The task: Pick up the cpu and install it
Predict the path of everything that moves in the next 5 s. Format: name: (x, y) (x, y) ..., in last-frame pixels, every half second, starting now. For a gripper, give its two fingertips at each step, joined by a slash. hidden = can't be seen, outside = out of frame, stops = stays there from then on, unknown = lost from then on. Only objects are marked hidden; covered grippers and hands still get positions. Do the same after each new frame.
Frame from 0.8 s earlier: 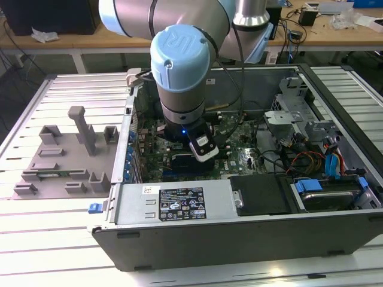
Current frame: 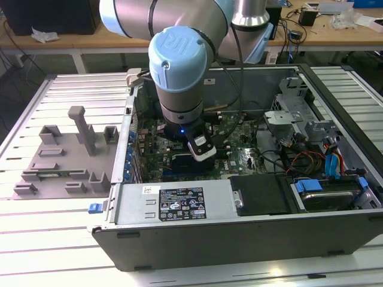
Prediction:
gripper: (187, 144)/(187, 144) (187, 143)/(187, 143) (189, 142)/(189, 142) (190, 144)/(190, 144) (191, 147)/(191, 147) (191, 145)/(190, 145) (190, 138)/(190, 138) (191, 135)/(190, 135) (196, 134)/(196, 134) (200, 133)/(200, 133) (203, 132)/(203, 132)

